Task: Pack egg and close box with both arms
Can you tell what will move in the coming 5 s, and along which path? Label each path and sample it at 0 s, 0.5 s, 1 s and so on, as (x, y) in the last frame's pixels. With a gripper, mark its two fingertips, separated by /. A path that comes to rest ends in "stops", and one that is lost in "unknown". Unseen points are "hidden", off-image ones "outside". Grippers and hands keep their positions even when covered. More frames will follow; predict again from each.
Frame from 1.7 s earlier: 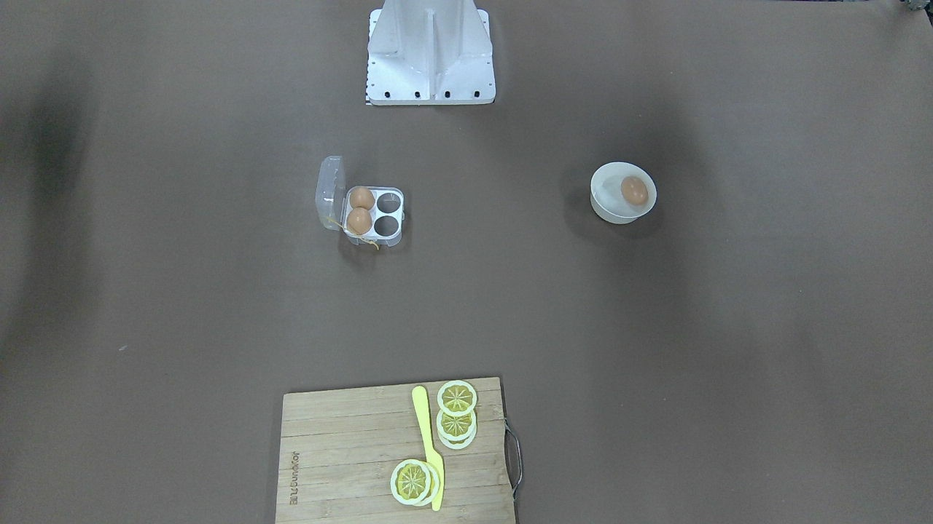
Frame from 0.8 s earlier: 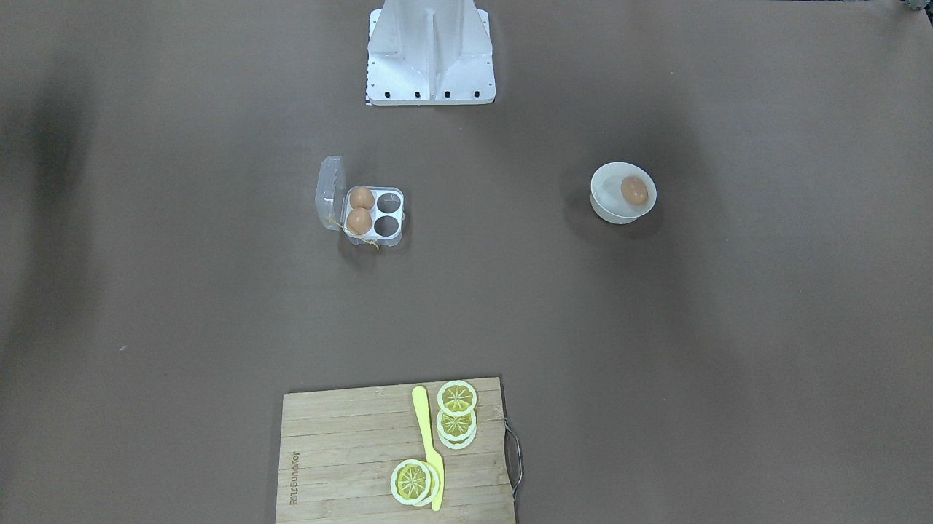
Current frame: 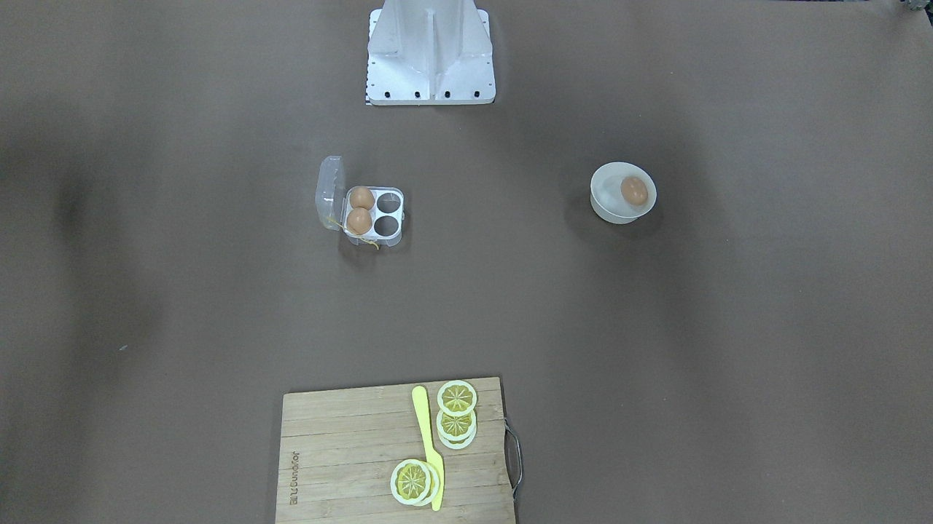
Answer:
robot's left gripper: outside outside/(916, 212) (866, 235)/(815, 218) (745, 205)/(701, 198) (668, 183)/(626, 186) (644, 180)/(604, 185) (639, 181)/(603, 186) (637, 182)/(603, 187) (637, 187)/(608, 192) (633, 191)/(613, 193) (638, 194)/(616, 194)
robot's right gripper: outside (51, 240)/outside (131, 246)/(62, 270) (187, 242)/(121, 262) (194, 239)/(128, 258) stops

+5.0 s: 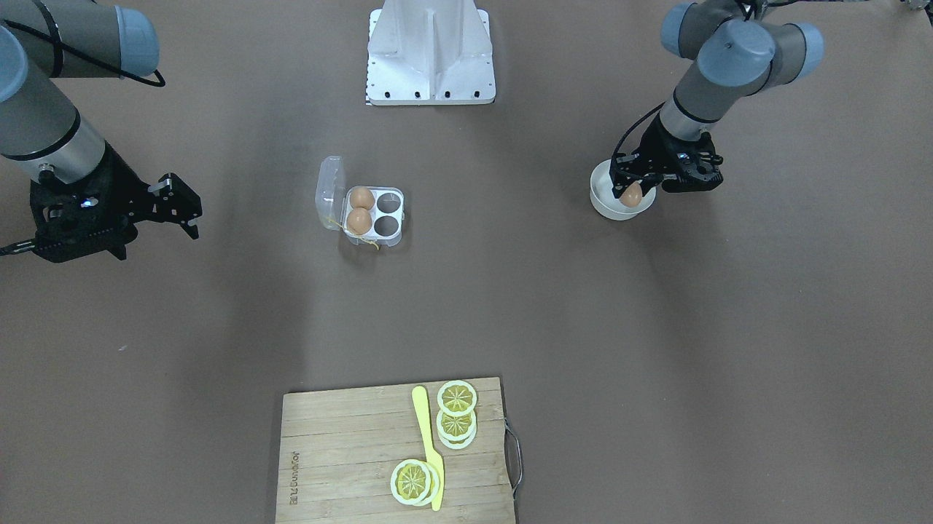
brown egg: (630, 192) (577, 203) (524, 214) (467, 218) (418, 212) (385, 192) (385, 193) (383, 191) (381, 190) (384, 195) (386, 199)
robot's left gripper: (638, 194)/(616, 194) (597, 203)/(573, 195) (530, 221)/(507, 205) (474, 230)/(453, 212) (424, 226)/(407, 205) (389, 203)/(375, 181) (390, 205)/(377, 183) (389, 202)/(375, 181) (386, 200)/(373, 179) (386, 200)/(371, 177) (396, 205)/(369, 163)

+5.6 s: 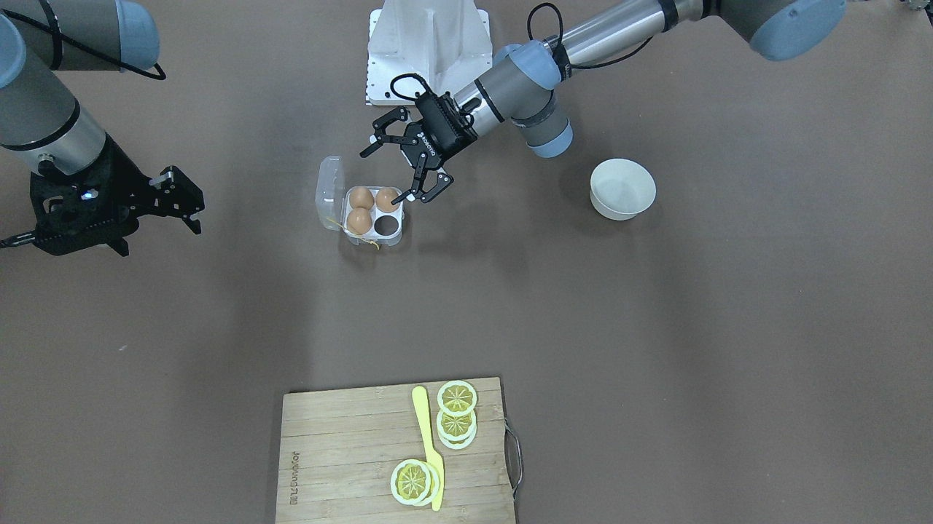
robot's left gripper: (392, 201)/(364, 158) (404, 215)/(370, 172) (446, 240)/(405, 200) (561, 267)/(516, 230) (654, 272)/(611, 242) (675, 271)/(633, 243) (708, 275)/(665, 250) (834, 290)/(788, 269) outside/(894, 276) outside outside
robot's right gripper: (198, 233)/(131, 253) (201, 232)/(135, 250) (237, 219)/(181, 233) (249, 211)/(240, 215) (300, 194)/(300, 194) (356, 182)/(356, 182) (373, 185)/(373, 185) (328, 221)/(328, 221) (224, 262)/(182, 263) (89, 289)/(9, 297) outside

